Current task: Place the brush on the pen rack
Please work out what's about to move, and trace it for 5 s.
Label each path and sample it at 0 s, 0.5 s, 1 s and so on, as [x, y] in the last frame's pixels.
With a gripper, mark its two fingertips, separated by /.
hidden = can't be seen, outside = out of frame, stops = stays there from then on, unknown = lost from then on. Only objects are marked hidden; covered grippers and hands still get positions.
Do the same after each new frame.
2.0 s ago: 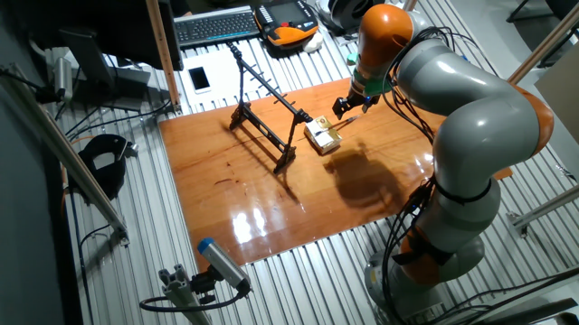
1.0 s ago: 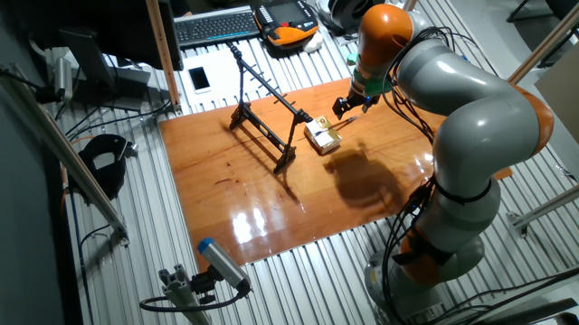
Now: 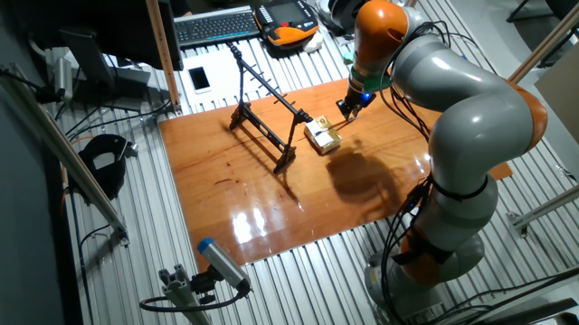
gripper: [345, 117]/[352, 114] [348, 116]/[348, 116] [346, 116]/[346, 116] [344, 116]/[344, 116] [342, 116]/[342, 116] [341, 116]/[341, 116] [341, 116]/[341, 116] [340, 117]/[340, 117] [340, 119]/[340, 119] stops

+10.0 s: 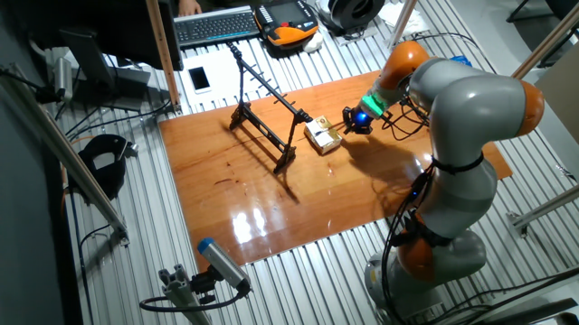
gripper: [344, 132]/[344, 132] [344, 131]/[344, 131] [343, 132]/[343, 132] [343, 132]/[343, 132] [343, 131]/[343, 131] [343, 131]/[343, 131] [343, 131]/[343, 131] [344, 127]/[344, 127] [344, 121]/[344, 121] stops

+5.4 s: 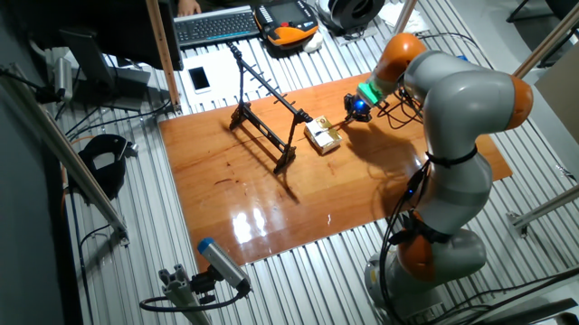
gripper: [345, 118]/[345, 118] [341, 116]/[346, 122] [339, 116]/[343, 124] [338, 117]/[342, 124] [336, 115]/[343, 125] [337, 117]/[342, 123] [336, 120]/[341, 126] stops

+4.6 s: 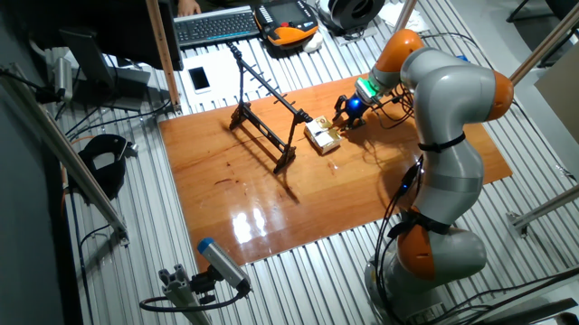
calligraphy brush with brown handle: [337, 125] [336, 125] [335, 125] [335, 125] [339, 120] [339, 113] [337, 110] stops
gripper: [333, 121]/[339, 129] [335, 123]/[339, 128] [337, 124]/[338, 126] [337, 124]/[337, 125] [340, 119]/[341, 121] [340, 113]/[341, 114] [337, 109]/[338, 110] stops

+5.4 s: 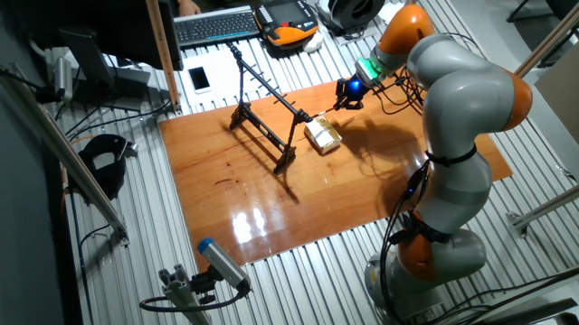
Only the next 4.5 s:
calligraphy brush with brown handle: [333, 109] [334, 108] [335, 106] [331, 101] [326, 95] [322, 91] [318, 90] [314, 89] [313, 90] [309, 93]
gripper: [334, 107]/[335, 108] [334, 107]/[335, 108] [334, 106]/[334, 108] [331, 101]/[332, 103] [325, 95]/[326, 96] [324, 91]/[325, 93] [318, 91]/[319, 93] [316, 91]/[317, 93] stops

